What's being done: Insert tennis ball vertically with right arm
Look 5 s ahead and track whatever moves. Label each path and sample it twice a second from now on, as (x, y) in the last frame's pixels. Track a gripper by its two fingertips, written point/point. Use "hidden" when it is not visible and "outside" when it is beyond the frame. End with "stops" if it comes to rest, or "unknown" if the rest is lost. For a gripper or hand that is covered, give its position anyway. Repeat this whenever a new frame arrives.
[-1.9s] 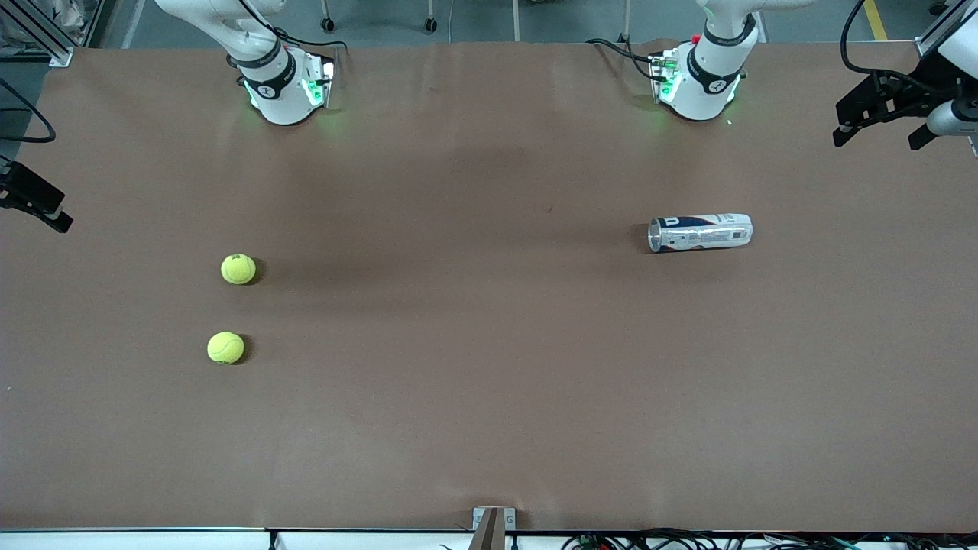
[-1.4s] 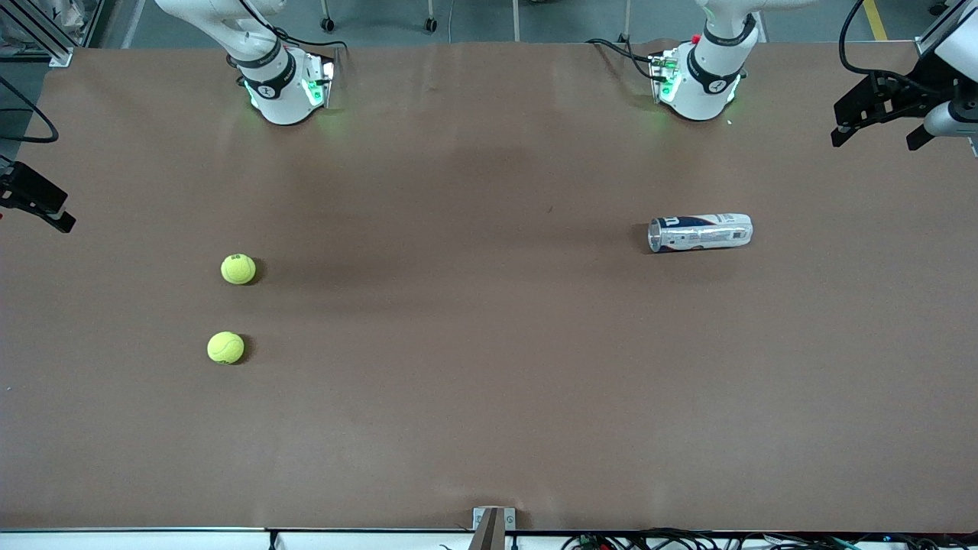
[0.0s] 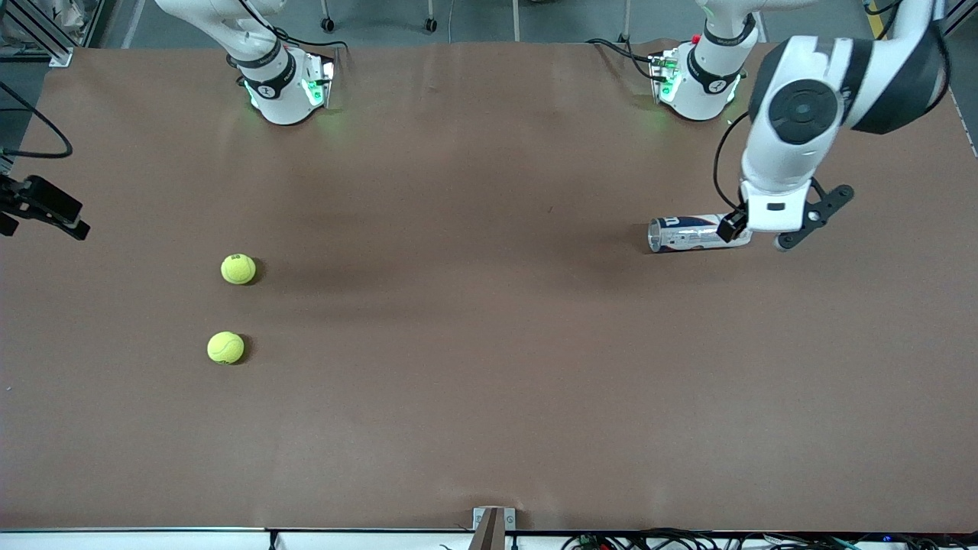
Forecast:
robot's left gripper: (732, 235)/(770, 202) (721, 240)/(739, 200) (714, 256)/(719, 217) (708, 248)/(709, 210) (705, 246)/(705, 209) (704, 251)/(703, 214) stops
robot's right gripper: (19, 232)/(86, 235) (116, 297)/(172, 298) (148, 294)/(199, 294) (173, 300)/(220, 301) (177, 301)/(224, 301) (180, 306)/(226, 305) (182, 314)/(226, 314) (189, 332)/(232, 332) (190, 341)/(232, 342) (196, 343)/(237, 344) (199, 344)/(239, 346)

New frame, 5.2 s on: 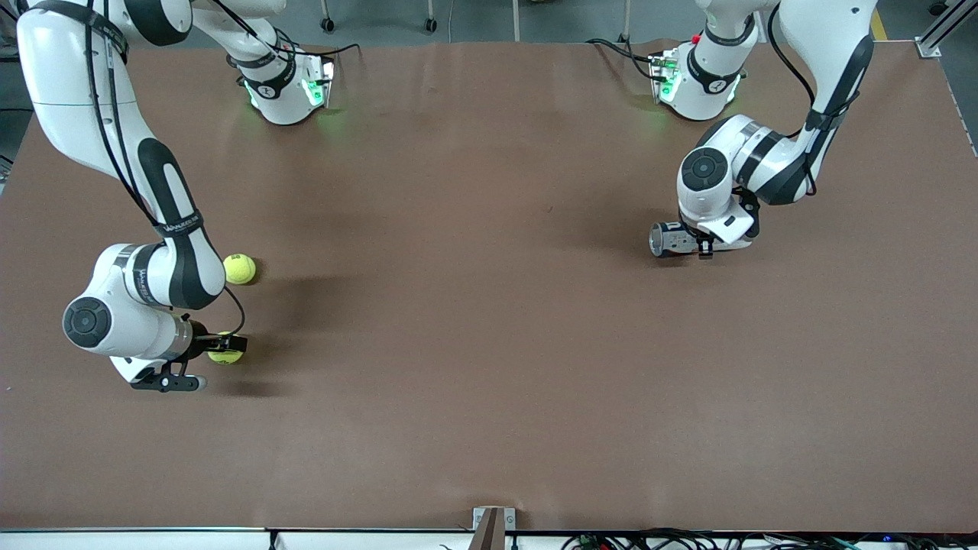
yellow tennis ball: (226, 348) (226, 348) (226, 348) (226, 348) (231, 343) (269, 308) (307, 272) (343, 247) (367, 262) (378, 277) (389, 283)
clear tennis ball can with white label: (701, 237) (695, 242) (646, 253) (592, 265) (541, 276) (507, 282) (472, 289) (442, 295) (425, 298) (419, 295) (418, 295)
robot's left gripper: (706, 247)/(705, 223) (702, 252)/(700, 228) (662, 271)/(661, 245) (600, 282)/(602, 255) (546, 289)/(550, 262) (510, 290)/(513, 263) (480, 302)/(482, 275) (449, 314)/(449, 288) (433, 317)/(432, 291) (425, 316)/(423, 290) (423, 315)/(422, 289)
robot's right gripper: (200, 346)/(240, 347) (202, 345)/(242, 347) (203, 345)/(243, 346) (210, 347)/(239, 348) (211, 349)/(239, 349) (212, 325)/(242, 322) (258, 259)/(290, 258) (333, 242)/(363, 246) (353, 258)/(382, 265) (364, 272)/(393, 279) (368, 274)/(398, 282)

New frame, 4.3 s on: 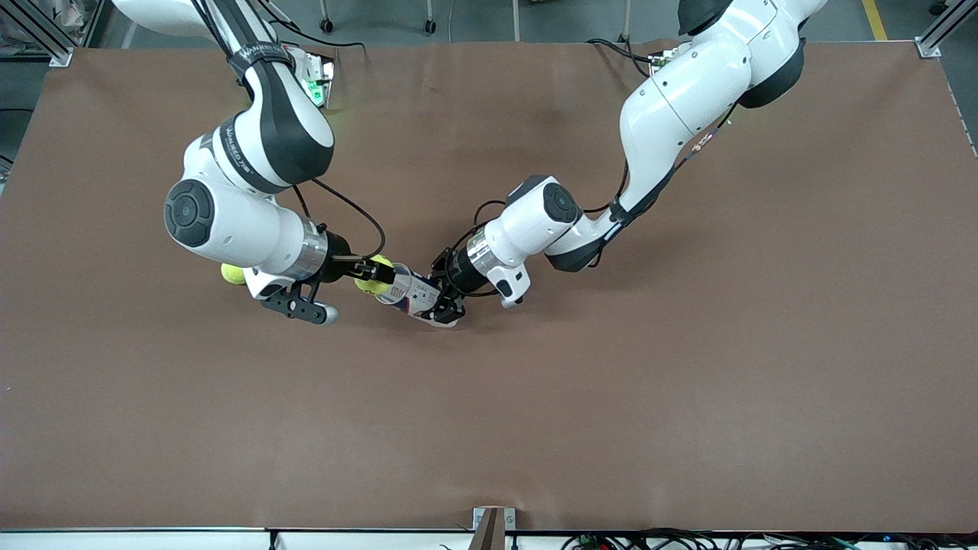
yellow tennis ball: (374, 275) (385, 281) (397, 287) (404, 290) stops
robot's right gripper: (362, 270)/(391, 277) (369, 274)/(397, 282) (360, 274)/(400, 284) (286, 281)/(328, 286) (182, 286)/(222, 279) (192, 281)/(231, 274) (210, 274)/(247, 267) (211, 273)/(248, 266) (214, 272)/(250, 266) (223, 270)/(254, 265) (224, 271)/(250, 264)

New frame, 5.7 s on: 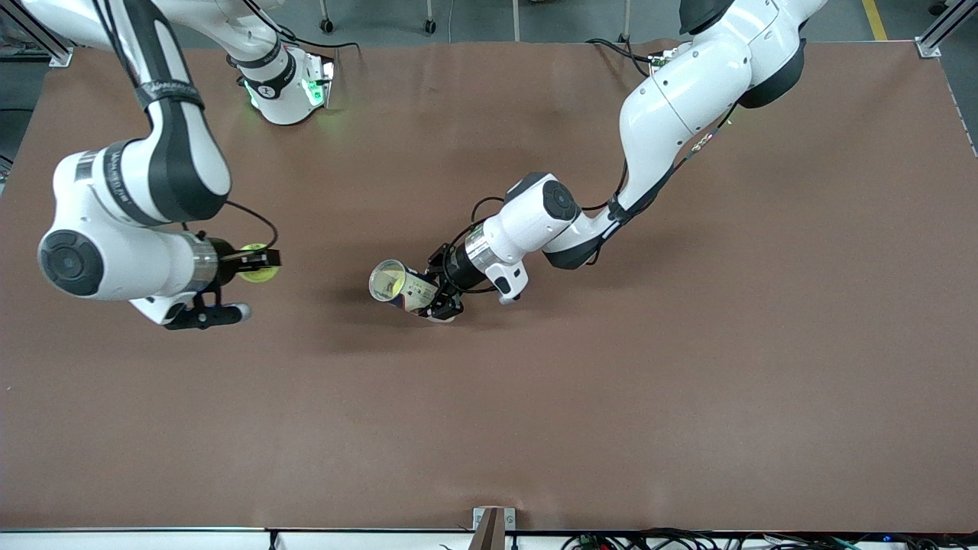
yellow tennis ball: (408, 289) (412, 290) (416, 290) (417, 290) (418, 291) (420, 292) (439, 300) (445, 302) (445, 303) (443, 304) (436, 298)
yellow tennis ball: (258, 263) (325, 250) (356, 261) (370, 273) (376, 277) (375, 278) (407, 290) (416, 293) (416, 294) (415, 293) (409, 284)
robot's right gripper: (245, 263)/(277, 259) (313, 247)/(344, 250) (345, 258)/(375, 263) (361, 268)/(391, 273) (366, 272)/(396, 277) (362, 274)/(391, 279) (353, 272)/(395, 280) (345, 276)/(387, 284) (265, 274)/(311, 280) (140, 257)/(192, 254) (83, 221)/(145, 218)

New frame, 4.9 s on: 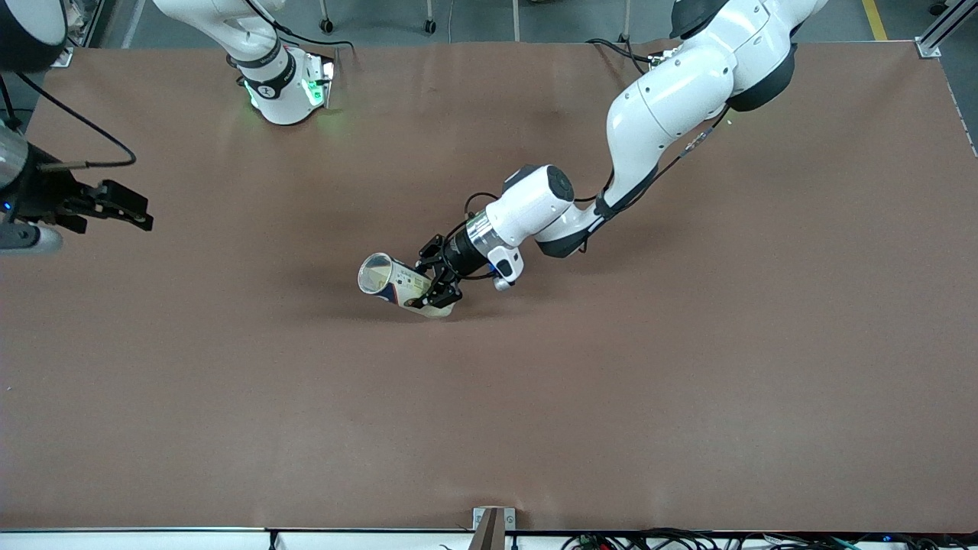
yellow tennis ball: (410, 286) (407, 277) (405, 270) (407, 271) (411, 272) (417, 270) (423, 269) stops
clear tennis ball can with white label: (406, 286) (404, 277) (402, 270) (404, 270) (409, 271) (416, 272) (424, 273) stops
robot's left gripper: (417, 306)/(412, 280) (416, 298)/(409, 273) (412, 288)/(406, 264) (414, 290)/(408, 265) (416, 288)/(412, 264) (421, 289)/(416, 263) (450, 302)/(443, 269) (459, 302)/(454, 269) (499, 322)/(497, 288) (541, 339)/(542, 306) (584, 352)/(593, 319)
robot's right gripper: (89, 228)/(149, 225) (70, 218)/(135, 215) (56, 212)/(123, 208) (52, 215)/(120, 212) (51, 215)/(119, 212) (49, 216)/(117, 213) (46, 215)/(114, 212) (40, 215)/(109, 212) stops

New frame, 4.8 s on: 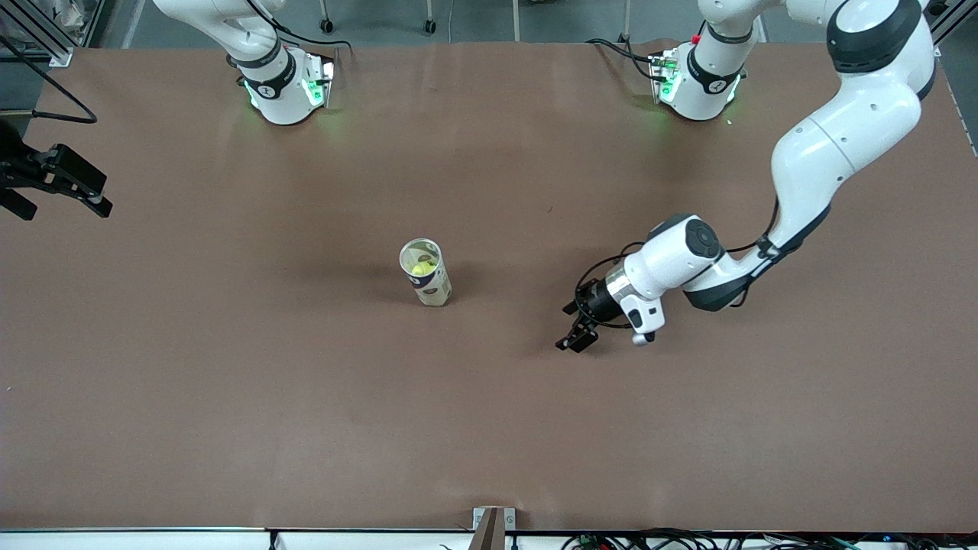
robot's left gripper: (559, 344)/(564, 311) (611, 362)/(627, 328) (661, 360)/(688, 330) (704, 347)/(742, 326) (738, 324)/(783, 305) (761, 329)/(813, 316) (795, 329)/(852, 325) (875, 305)/(934, 301) (858, 283)/(926, 284) (836, 253)/(905, 258) (852, 220)/(920, 221)

